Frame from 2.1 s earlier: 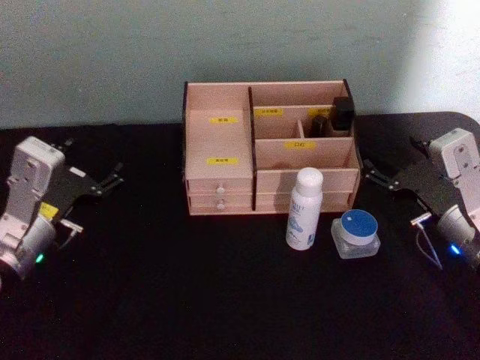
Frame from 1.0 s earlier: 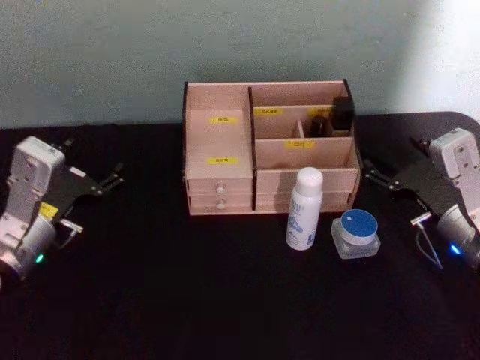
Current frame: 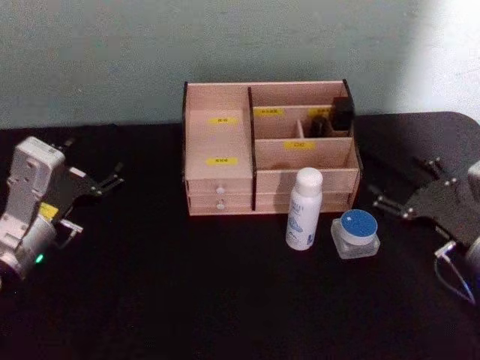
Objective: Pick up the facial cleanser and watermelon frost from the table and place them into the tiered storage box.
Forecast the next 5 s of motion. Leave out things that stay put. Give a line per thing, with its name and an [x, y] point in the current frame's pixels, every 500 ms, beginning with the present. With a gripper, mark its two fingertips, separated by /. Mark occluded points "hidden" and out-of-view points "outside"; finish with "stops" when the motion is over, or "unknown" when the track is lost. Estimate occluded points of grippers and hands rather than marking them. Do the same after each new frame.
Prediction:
white spray bottle: [305, 209] [305, 209] [305, 209] [305, 209] [305, 209] [305, 209] [305, 209] [303, 202] [300, 189] [299, 149] [299, 111]
robot's right gripper: [373, 187]/[415, 157] [335, 231]/[369, 194] [307, 232]/[339, 196] [299, 219]/[331, 187] [295, 212]/[326, 180] [290, 213]/[321, 182] [292, 211]/[319, 183] [296, 206]/[315, 187] [290, 204]/[307, 183] [289, 140]/[309, 120] [288, 106]/[310, 89]

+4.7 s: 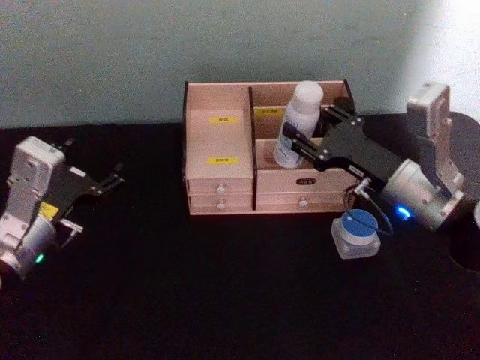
white spray bottle: [299, 125] [299, 102] [296, 94] [292, 96] [288, 109] [286, 115] stops
robot's right gripper: [288, 122]/[309, 103] [289, 99]/[310, 83] [286, 90]/[308, 75] [282, 93]/[303, 79] [278, 105]/[298, 92] [277, 111]/[297, 98] [274, 113]/[300, 95] [271, 115]/[305, 91] [289, 112]/[325, 84] [334, 155]/[369, 124] [359, 212]/[391, 183]

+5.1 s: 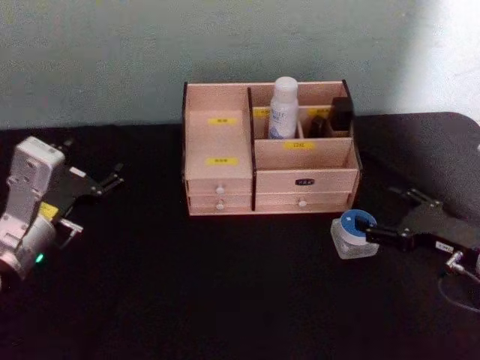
clear jar with blue lid: [355, 235] [355, 235] [355, 235] [355, 235] [355, 235] [355, 235] [355, 235] [355, 235] [355, 235] [329, 215] [302, 196]
robot's right gripper: [359, 220]/[391, 193] [352, 230]/[383, 206] [347, 233]/[378, 208] [345, 235]/[376, 210] [343, 237]/[373, 212] [342, 236]/[373, 211] [343, 236]/[373, 211] [347, 232]/[368, 214] [347, 232]/[368, 214] [338, 228]/[358, 208] [302, 198]/[321, 177]

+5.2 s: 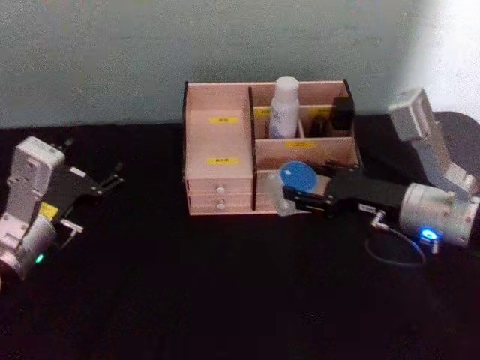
clear jar with blue lid: [292, 188] [257, 163] [239, 145] [230, 137] [225, 136] [226, 139] stops
robot's right gripper: [285, 186]/[304, 164] [250, 161]/[269, 138] [232, 142]/[251, 122] [221, 132]/[241, 114] [217, 133]/[237, 116] [217, 134]/[237, 117] [217, 133]/[237, 117] [214, 137]/[241, 115] [214, 137]/[242, 113] [229, 132]/[258, 104] [309, 157]/[340, 129]

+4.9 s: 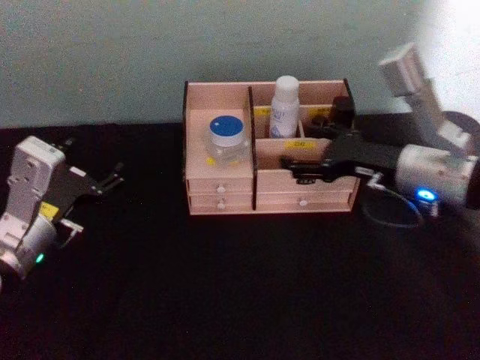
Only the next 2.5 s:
robot's right gripper: [287, 158]/[316, 129] [397, 140]/[445, 122] [405, 176]/[454, 162] [405, 184]/[453, 171] stops

